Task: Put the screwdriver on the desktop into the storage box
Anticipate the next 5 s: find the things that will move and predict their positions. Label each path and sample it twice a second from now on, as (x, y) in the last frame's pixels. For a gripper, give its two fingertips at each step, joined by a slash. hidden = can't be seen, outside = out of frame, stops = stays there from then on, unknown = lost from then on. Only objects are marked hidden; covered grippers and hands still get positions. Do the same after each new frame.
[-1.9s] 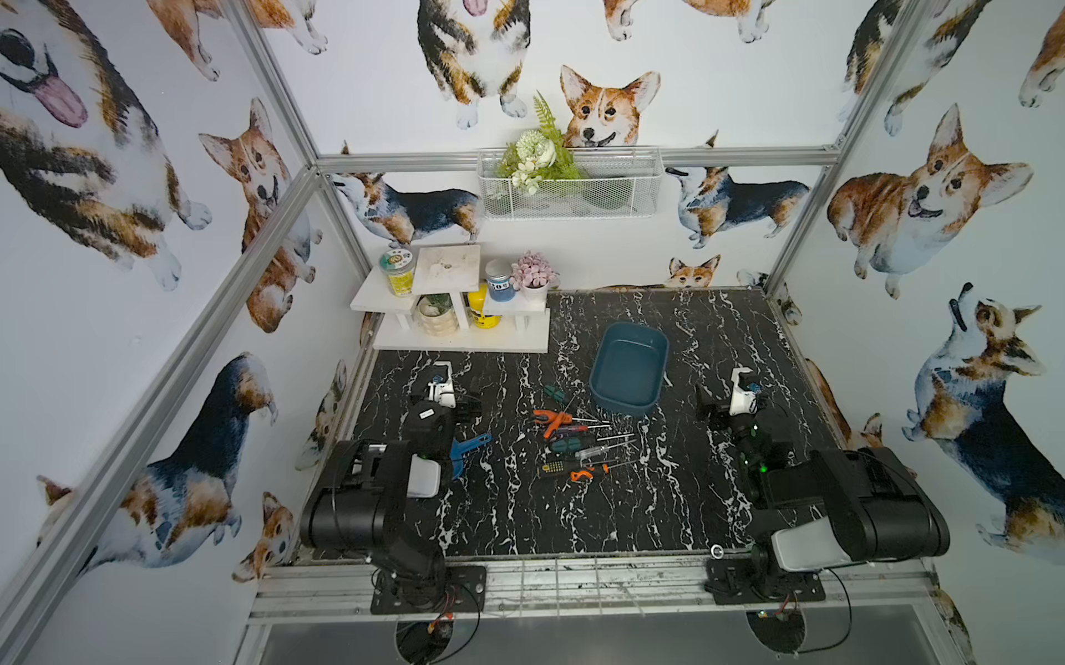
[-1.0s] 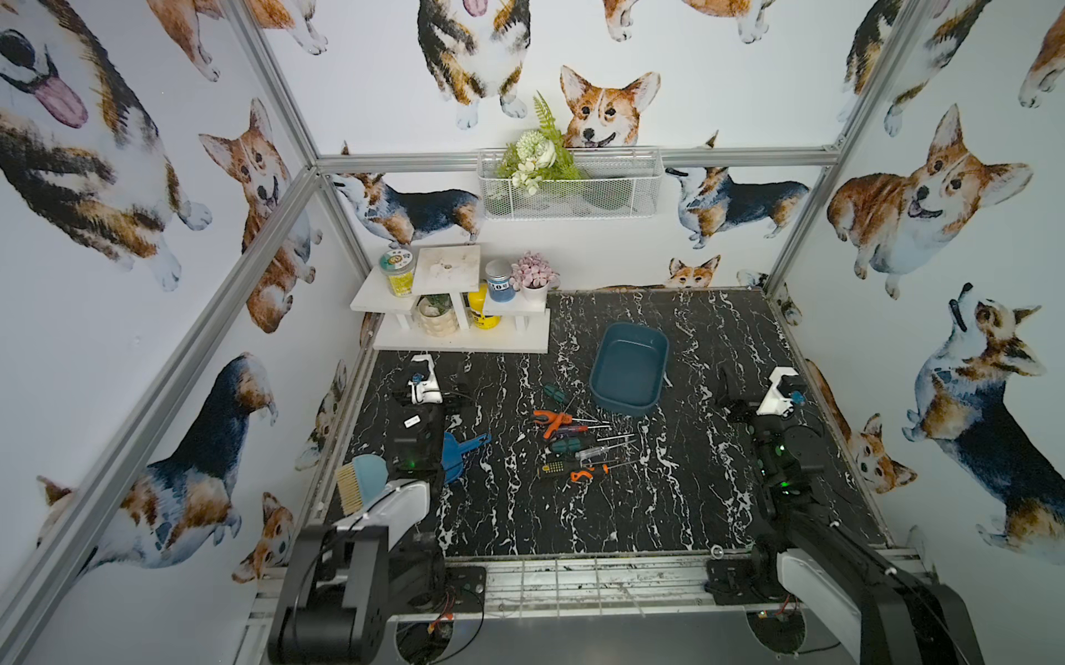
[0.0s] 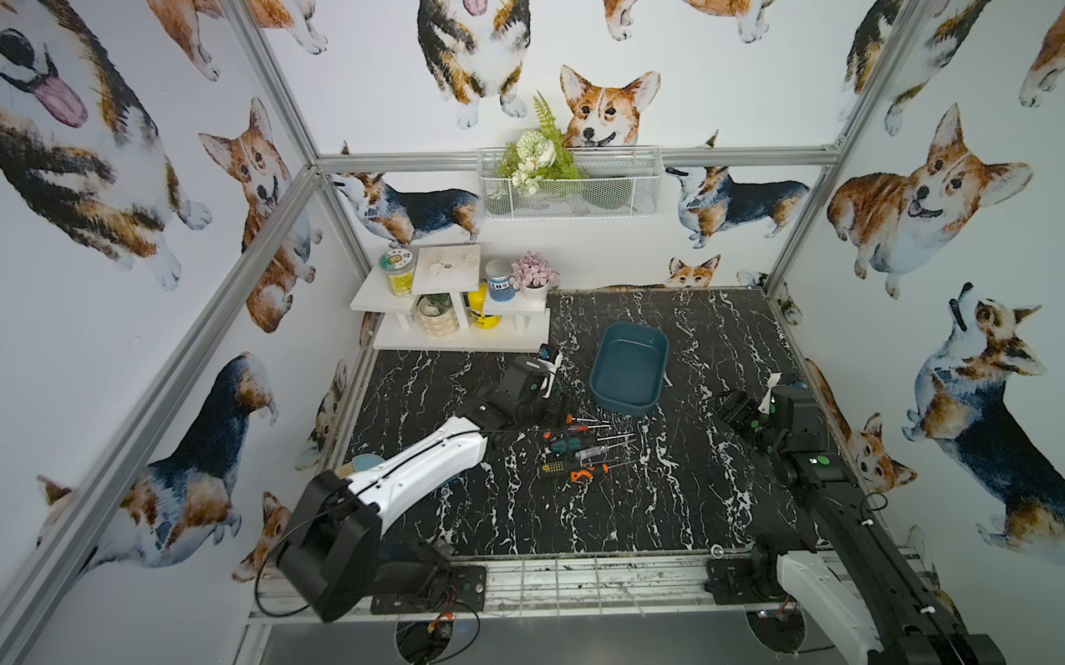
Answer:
orange screwdriver with dark shaft: (562, 417) (562, 417) (562, 417) (564, 417) (577, 408) (631, 370) (641, 376) stops
left gripper: (557, 399)/(564, 421) (556, 406)/(568, 419) (556, 412)/(568, 421) (557, 415)/(567, 423) (569, 410)/(579, 416) (625, 372)/(637, 375) (635, 366)/(655, 371) (615, 364)/(636, 371) (579, 379)/(595, 392) (541, 406)/(550, 428) (531, 422)/(536, 447)
right gripper: (721, 411)/(734, 392) (719, 411)/(733, 392) (721, 410)/(734, 391) (724, 407)/(737, 389) (726, 404)/(739, 386) (727, 405)/(740, 387) (726, 403)/(739, 385) (690, 398)/(699, 379) (662, 394)/(670, 377) stops

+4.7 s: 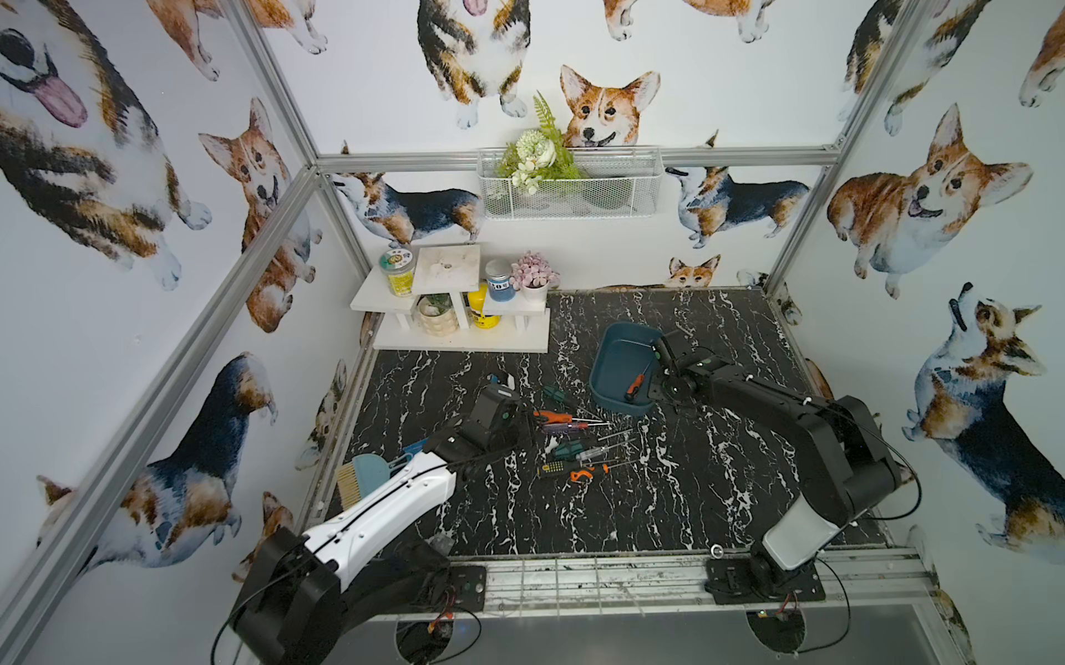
left gripper: (526, 417)/(532, 442) (535, 424)/(538, 450) (544, 432)/(544, 458) (554, 441)/(553, 466) (570, 458)/(575, 477) (586, 475)/(596, 489) (595, 472)/(604, 484) (628, 418)/(638, 426) (637, 376)/(656, 385) (613, 377)/(634, 388) (584, 386)/(602, 399)
right gripper: (654, 391)/(664, 381) (660, 391)/(669, 381) (666, 391)/(675, 381) (672, 394)/(681, 383) (681, 411)/(691, 396) (691, 427)/(701, 409) (692, 425)/(702, 407) (694, 421)/(704, 403) (700, 421)/(710, 403) (686, 422)/(695, 403) (658, 421)/(667, 402)

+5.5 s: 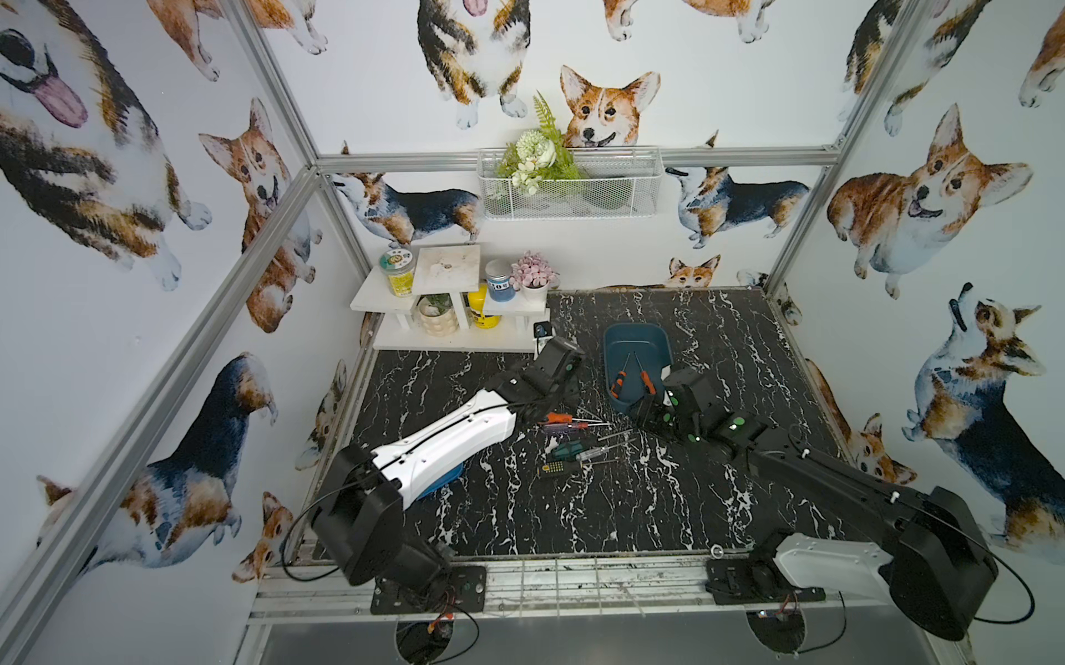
black and yellow screwdriver: (566, 467) (566, 467) (566, 467) (568, 475) (574, 487) (582, 494) (584, 495) (591, 491) (609, 438) (628, 377) (634, 372)
left gripper: (554, 394)/(569, 409) (549, 422)/(554, 444) (546, 441)/(545, 464) (561, 459)/(559, 480) (576, 477)/(579, 493) (580, 488)/(593, 498) (582, 492)/(595, 501) (587, 486)/(599, 494) (605, 433)/(617, 439) (623, 371)/(636, 375) (629, 363)/(646, 367)
right gripper: (631, 421)/(639, 401) (633, 422)/(642, 402) (647, 425)/(656, 405) (653, 430)/(661, 410) (657, 434)/(665, 414) (663, 436)/(671, 416) (670, 437)/(678, 417) (675, 435)/(685, 415) (677, 432)/(687, 412) (679, 428)/(689, 408) (683, 424)/(693, 404)

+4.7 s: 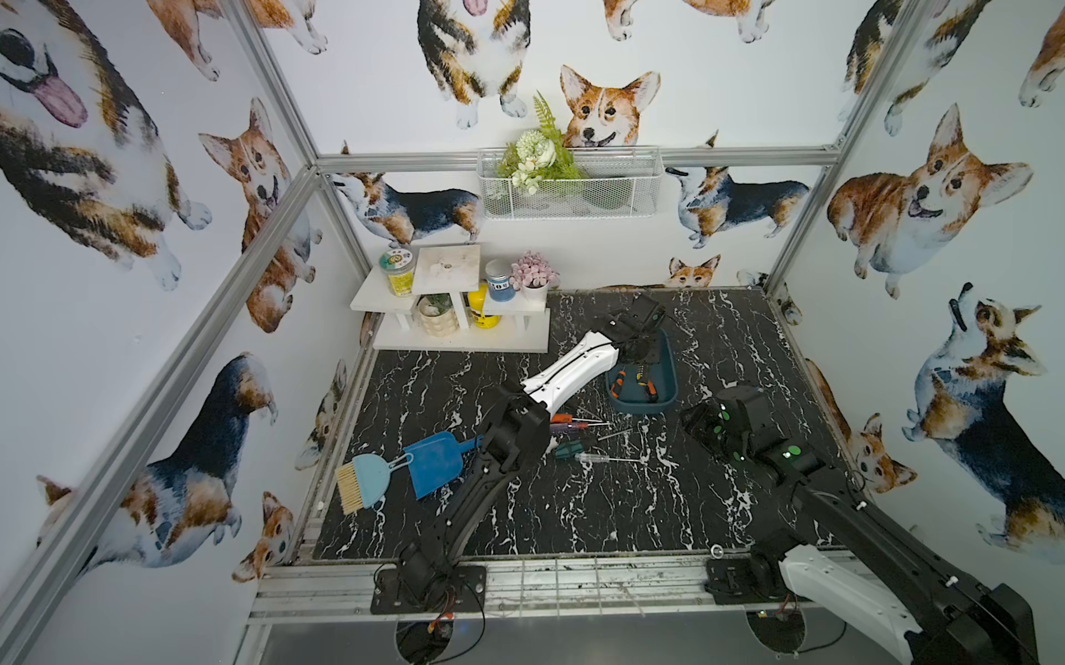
left gripper: (629, 359)/(642, 362) (629, 366)/(649, 370) (632, 347)/(655, 352) (594, 391)/(613, 400) (568, 413)/(577, 429) (551, 408)/(553, 432) (526, 416)/(532, 441) (509, 418)/(517, 444) (499, 417)/(508, 444) stops
right gripper: (681, 426)/(691, 406) (684, 422)/(694, 402) (686, 421)/(696, 401) (676, 423)/(686, 403) (642, 432)/(651, 412) (599, 445)/(604, 425) (587, 447)/(586, 428) (583, 446)/(578, 430) (582, 445)/(575, 432) (582, 444)/(575, 434) (596, 448)/(590, 438)

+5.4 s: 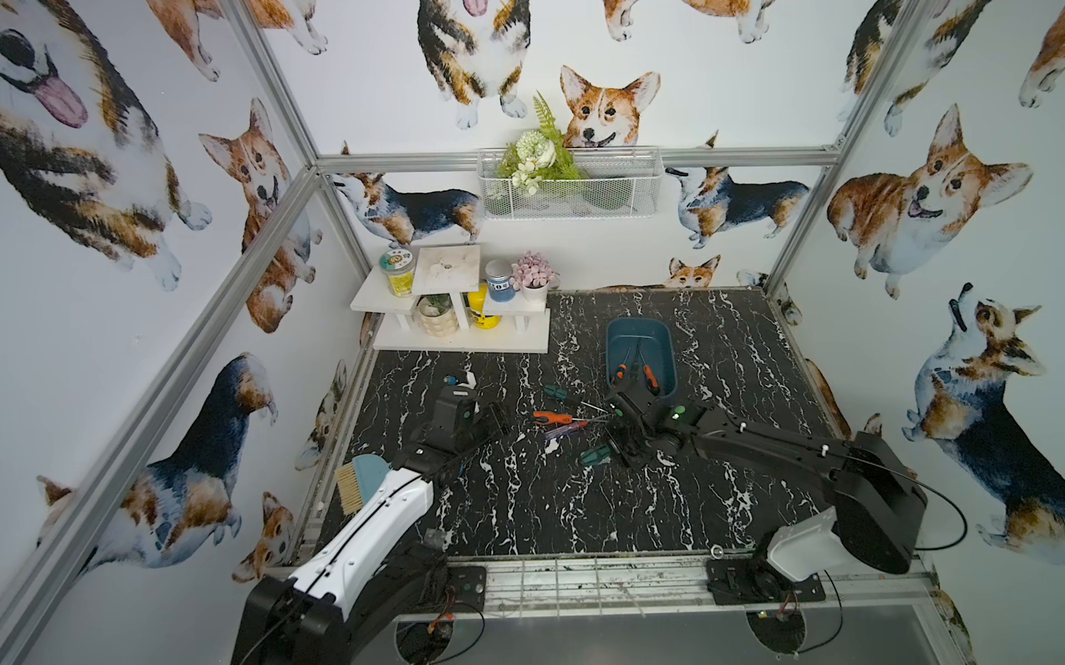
large green and black screwdriver: (609, 449) (631, 391) (642, 364) stops
clear-handled screwdriver: (606, 459) (606, 459) (606, 459) (606, 459) (606, 459) (606, 459) (606, 459) (607, 458) hidden (641, 366) (643, 372)
left gripper: (499, 406)/(508, 432) (507, 405)/(514, 431) (519, 405)/(524, 432) (541, 412)/(542, 439) (577, 434)/(571, 459) (599, 450)/(589, 471) (601, 454)/(592, 471) (601, 456)/(595, 468) (613, 415)/(608, 424) (632, 372)/(625, 379) (645, 366)/(632, 371)
right gripper: (614, 452)/(607, 442) (637, 389)/(628, 384) (648, 359)/(638, 356) (657, 366)/(636, 364) (668, 368)/(658, 357) (677, 377)/(678, 359) (684, 390)/(689, 370) (689, 387)/(694, 367) (693, 387)/(698, 367) stops

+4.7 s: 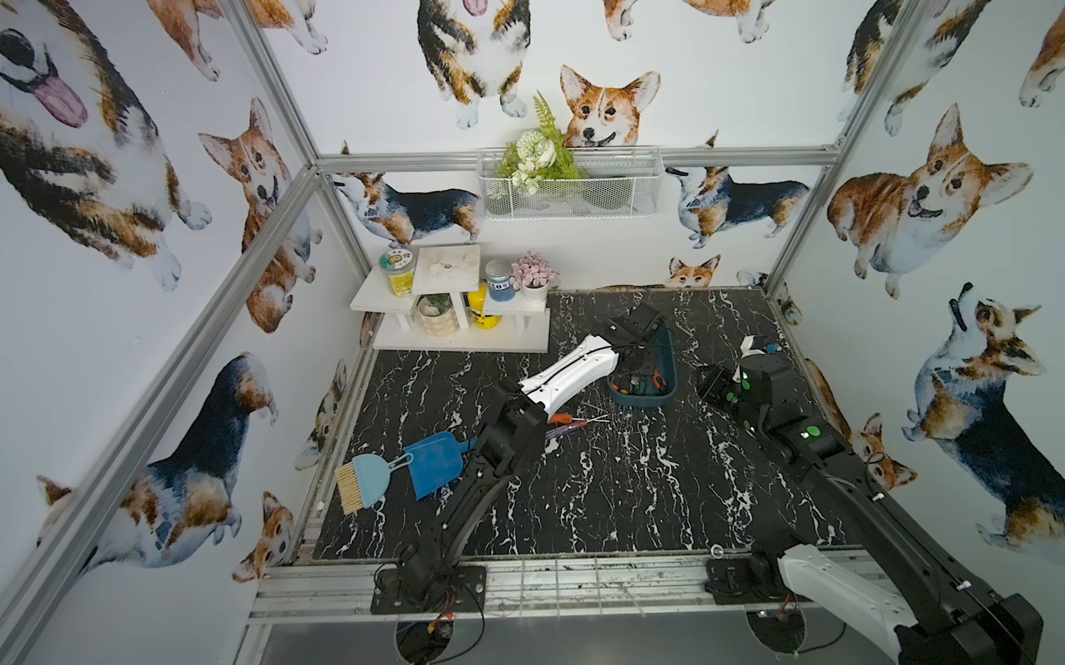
orange screwdriver with silver shaft: (564, 417) (564, 417) (564, 417) (564, 417) (564, 417) hidden (569, 412) (572, 411) hidden (637, 366) (636, 376)
purple and red screwdriver: (569, 427) (569, 427) (569, 427) (569, 427) (569, 427) hidden hidden hidden hidden (641, 370) (641, 376)
small dark green screwdriver: hidden hidden (564, 397) hidden hidden hidden (571, 369) (571, 366) hidden hidden hidden
left gripper: (639, 362)/(631, 367) (649, 368)/(632, 373) (651, 348)/(630, 349) (584, 395)/(572, 413) (578, 413)/(563, 431) (572, 421)/(557, 437) (569, 423)/(557, 436) (576, 422)/(568, 433) (613, 395)/(605, 405) (641, 369)/(630, 375) (647, 366)/(627, 371)

